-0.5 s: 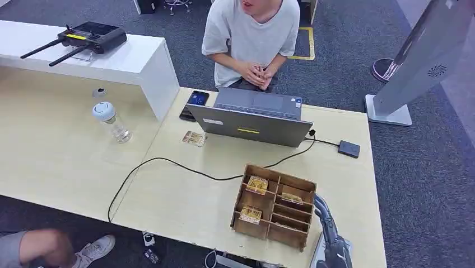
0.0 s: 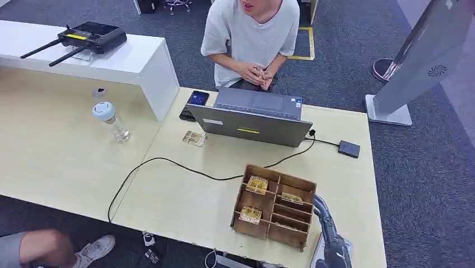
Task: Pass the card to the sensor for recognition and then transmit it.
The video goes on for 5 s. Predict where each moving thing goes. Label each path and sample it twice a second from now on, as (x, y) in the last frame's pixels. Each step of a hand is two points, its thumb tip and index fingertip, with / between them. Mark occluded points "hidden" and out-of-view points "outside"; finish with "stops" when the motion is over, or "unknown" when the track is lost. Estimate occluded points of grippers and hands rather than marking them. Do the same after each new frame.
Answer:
robot hand: (318, 262)/(314, 195) (299, 260)/(309, 195) (279, 257)/(305, 195) (271, 249)/(297, 193) (272, 238)/(291, 189) (279, 228)/(298, 181) (290, 222)/(308, 178) (288, 221)/(304, 176) (285, 218)/(298, 175) (283, 214)/(292, 179) (284, 208)/(289, 187)

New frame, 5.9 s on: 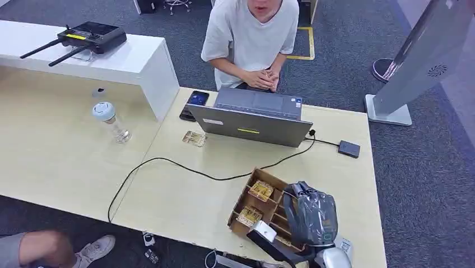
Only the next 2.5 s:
yellow printed card: hidden (304, 189) (298, 167) (291, 144) (282, 122) (276, 77)
robot hand: (286, 193)/(289, 188) (294, 184)/(295, 180) (288, 161)/(289, 156) (282, 138)/(283, 133) (275, 118)/(277, 111) (253, 133)/(270, 77)
human hand on the left: (269, 72)/(273, 84) (268, 64)/(273, 80) (263, 73)/(264, 92) (262, 85)/(259, 106) (272, 112)/(271, 125) (271, 75)/(269, 80)
human hand on the right: (266, 73)/(265, 83) (267, 75)/(266, 84) (269, 76)/(272, 84) (270, 77)/(277, 85) (272, 80)/(279, 87) (275, 78)/(280, 85)

